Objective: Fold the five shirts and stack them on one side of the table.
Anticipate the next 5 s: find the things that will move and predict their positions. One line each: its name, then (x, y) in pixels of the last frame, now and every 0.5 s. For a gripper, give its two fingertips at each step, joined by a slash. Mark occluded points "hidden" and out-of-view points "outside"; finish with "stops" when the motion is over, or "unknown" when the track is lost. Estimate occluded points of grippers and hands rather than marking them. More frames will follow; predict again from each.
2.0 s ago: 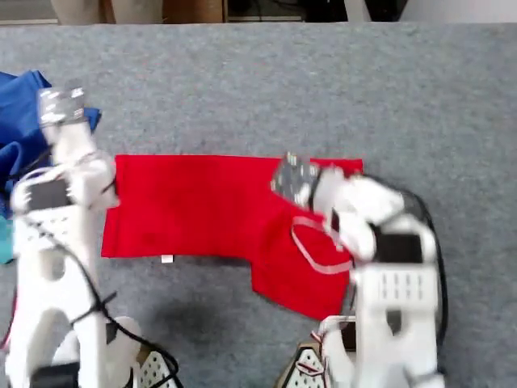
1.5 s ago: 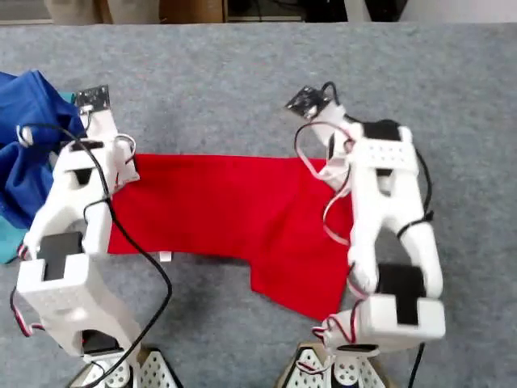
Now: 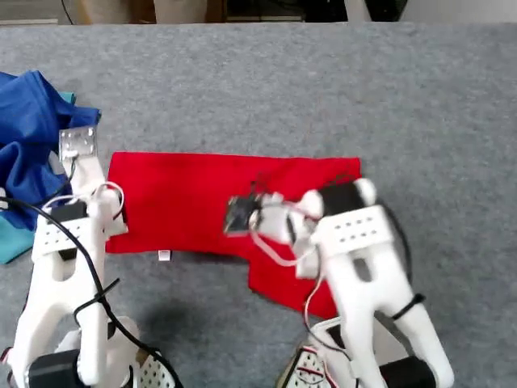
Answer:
red shirt: (244, 215) (244, 215) (244, 215) (243, 214) (240, 208) (235, 202) (232, 199) stops
left gripper: (118, 228)/(107, 231) (118, 231)/(108, 234) (118, 234)/(109, 236) (118, 234)/(109, 236) (118, 234)/(109, 236) (118, 234)/(109, 236) (118, 234)/(109, 236) (118, 234)/(109, 236) (118, 234)/(109, 236) (116, 231)/(105, 234) (116, 214)/(93, 221)
right gripper: (313, 241)/(304, 264) (302, 265)/(294, 287) (293, 284)/(287, 301) (294, 272)/(290, 283) (293, 232)/(289, 243) (287, 206)/(284, 216) (289, 189)/(284, 199) (305, 165)/(296, 178) (304, 174)/(296, 184) (312, 167)/(303, 175) (344, 157)/(335, 165)

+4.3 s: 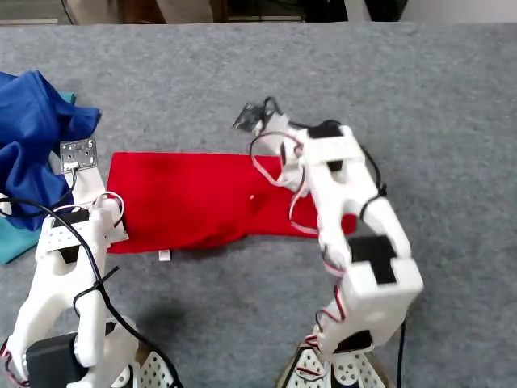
red shirt: (232, 199) (232, 199) (232, 199) (232, 199) (237, 199) (243, 199) (267, 198) (288, 196) (293, 196) stops
left gripper: (118, 234)/(109, 236) (113, 226)/(99, 231) (121, 195)/(84, 205) (120, 205)/(90, 213) (136, 200)/(117, 205) (153, 195)/(143, 196) (224, 179)/(215, 178) (311, 181)/(302, 179) (309, 159)/(293, 156) (286, 129)/(260, 126) (239, 162)/(219, 161)
right gripper: (304, 179)/(296, 188) (325, 147)/(315, 156) (374, 173)/(365, 179) (380, 192)/(371, 198) (383, 193)/(374, 199) (387, 194)/(378, 200) (416, 202)/(406, 207) (436, 217)/(425, 221) (419, 214)/(408, 219) (393, 208)/(383, 213) (360, 195)/(350, 200)

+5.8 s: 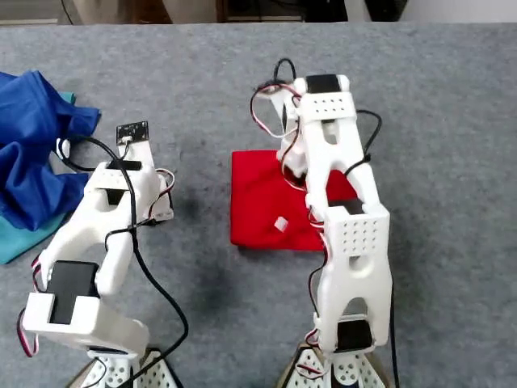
left gripper: (165, 215)/(153, 217) (165, 215)/(153, 217) (165, 215)/(153, 217) (165, 215)/(153, 217) (177, 208)/(166, 210) (206, 190)/(196, 191) (236, 171)/(226, 172) (235, 145)/(225, 145) (195, 155)/(183, 155) (147, 223)/(128, 226) (145, 244)/(128, 246)
right gripper: (307, 175)/(297, 179) (338, 205)/(329, 209) (386, 235)/(376, 238) (368, 221)/(358, 225) (358, 218)/(348, 222) (361, 202)/(351, 207) (365, 186)/(355, 191) (383, 171)/(372, 176) (382, 181)/(382, 186) (334, 215)/(360, 221) (318, 218)/(344, 220)

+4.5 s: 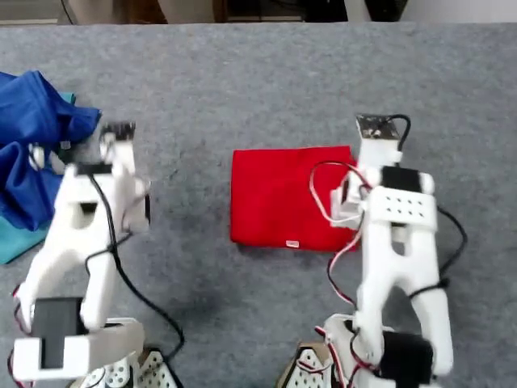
red shirt: (296, 199) (296, 200) (296, 198) (339, 176) (382, 154) (407, 141) stops
blue shirt: (36, 149) (36, 149) (36, 149) (36, 149) (36, 149) (36, 149) (36, 149) (37, 147) (102, 153) (205, 196) (245, 222)
left gripper: (147, 223)/(128, 226) (145, 244)/(128, 246) (146, 248)/(129, 250) (144, 247)/(127, 249) (142, 245)/(125, 247) (125, 236)/(108, 241) (45, 198)/(31, 211) (28, 177)/(17, 187) (131, 165)/(121, 170) (251, 209)/(218, 213) (183, 214)/(140, 230)
right gripper: (334, 215)/(360, 221) (318, 218)/(344, 220) (333, 215)/(343, 216) (379, 185)/(389, 187) (425, 154)/(434, 157) (451, 132)/(467, 138) (452, 126)/(470, 135) (442, 138)/(475, 147) (434, 148)/(478, 157) (418, 154)/(466, 161) (325, 188)/(355, 186)

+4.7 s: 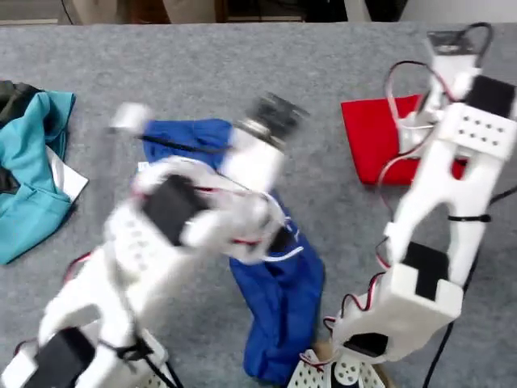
blue shirt: (245, 222) (245, 222) (249, 221) (252, 220) (256, 218) (257, 218) (258, 218) (250, 220) (229, 213) (209, 206) (201, 205)
left gripper: (291, 241)/(242, 246) (111, 196)/(71, 220) (126, 200)/(86, 221) (142, 204)/(101, 223) (158, 208)/(115, 225) (200, 209)/(165, 221) (211, 193)/(196, 202) (183, 173)/(173, 177) (244, 187)/(233, 189) (304, 201)/(294, 201) (325, 188)/(304, 187)
right gripper: (407, 158)/(457, 162) (270, 207)/(287, 202) (289, 198)/(307, 195) (309, 189)/(327, 188) (328, 179)/(347, 181) (333, 197)/(351, 194) (333, 198)/(351, 195) (338, 198)/(356, 195) (366, 200)/(383, 198) (394, 201)/(411, 201) (407, 206)/(424, 207)

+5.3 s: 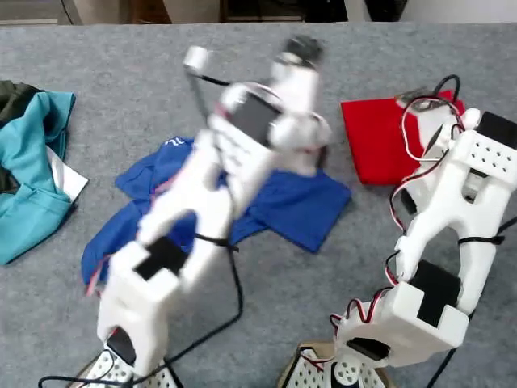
blue shirt: (202, 206) (202, 206) (202, 206) (202, 206) (202, 206) (203, 206) (205, 204) (213, 205) (232, 207) stops
left gripper: (321, 168)/(289, 168) (176, 169)/(137, 186) (131, 204)/(103, 234) (130, 201)/(105, 226) (129, 200)/(107, 221) (129, 200)/(107, 221) (129, 200)/(107, 221) (147, 189)/(125, 209) (193, 162)/(169, 179) (197, 147)/(177, 161) (191, 136)/(177, 147)
right gripper: (409, 211)/(426, 212) (349, 245)/(367, 234) (355, 220)/(343, 247) (340, 222)/(328, 251) (332, 234)/(324, 255) (332, 230)/(328, 241) (348, 201)/(342, 211) (368, 184)/(361, 193) (397, 184)/(389, 192) (399, 188)/(391, 196) (394, 193)/(386, 202)

